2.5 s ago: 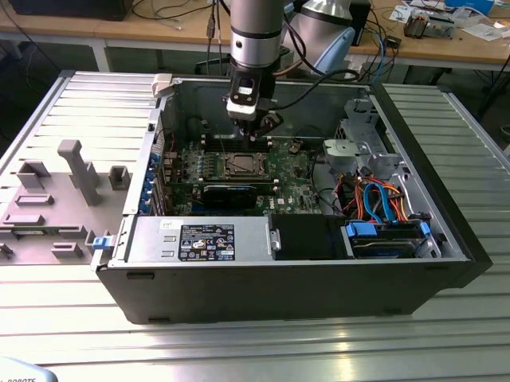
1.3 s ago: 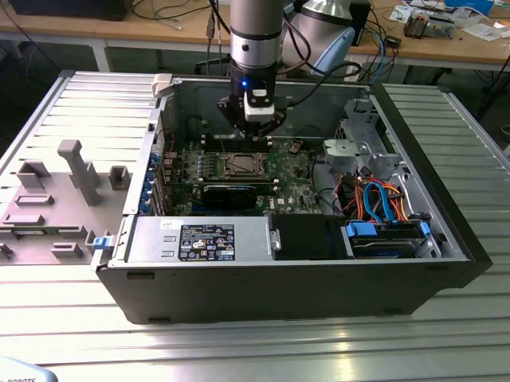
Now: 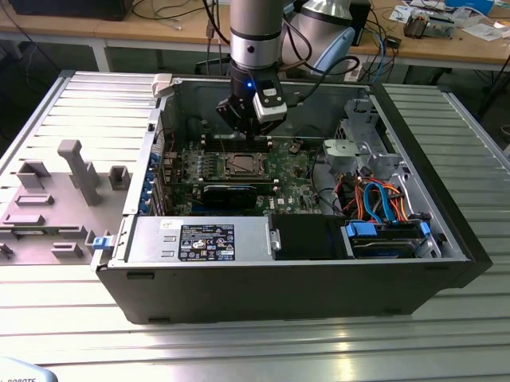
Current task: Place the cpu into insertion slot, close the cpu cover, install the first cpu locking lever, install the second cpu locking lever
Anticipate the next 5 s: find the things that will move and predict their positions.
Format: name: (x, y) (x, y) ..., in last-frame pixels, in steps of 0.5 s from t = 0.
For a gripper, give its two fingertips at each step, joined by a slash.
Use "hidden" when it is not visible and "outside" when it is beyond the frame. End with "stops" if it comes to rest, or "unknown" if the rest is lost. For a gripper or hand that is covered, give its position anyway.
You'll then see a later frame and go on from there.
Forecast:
gripper: (251, 149)/(250, 149) (251, 149)/(250, 149) (251, 149)/(250, 149) (251, 148)/(250, 148) (251, 146)/(251, 146) (248, 145)/(248, 145) (241, 144)/(241, 144) (238, 144)/(238, 144) (235, 144)/(235, 144) stops

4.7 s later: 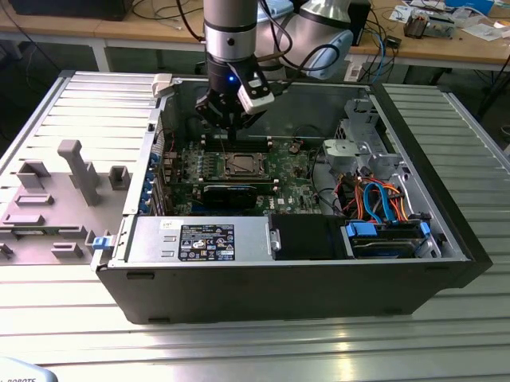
gripper: (232, 144)/(232, 144) (232, 144)/(232, 144) (232, 144)/(231, 144) (232, 144)/(231, 144) (225, 145)/(225, 145) (218, 145)/(218, 145) (212, 145)/(212, 145) (211, 142)/(211, 142) (211, 140)/(211, 140) stops

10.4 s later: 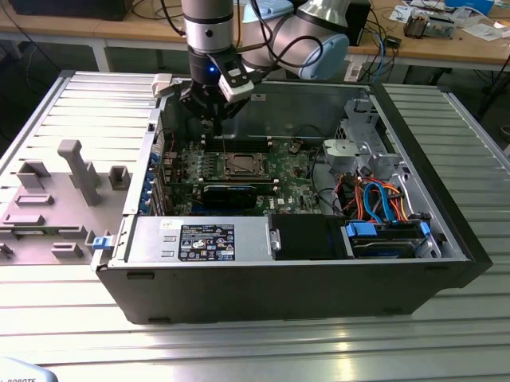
metal cpu locking lever: (224, 142) (224, 142) (224, 142) (224, 142) (226, 142) (232, 143) (240, 145) stops
gripper: (218, 135)/(218, 135) (219, 135)/(219, 135) (219, 135)/(219, 135) (219, 135)/(219, 135) (222, 136)/(222, 136) (223, 136)/(223, 136) (225, 136)/(224, 136) (225, 136)/(225, 136) (226, 136)/(226, 136) (227, 137)/(226, 137) (232, 140)/(231, 140)

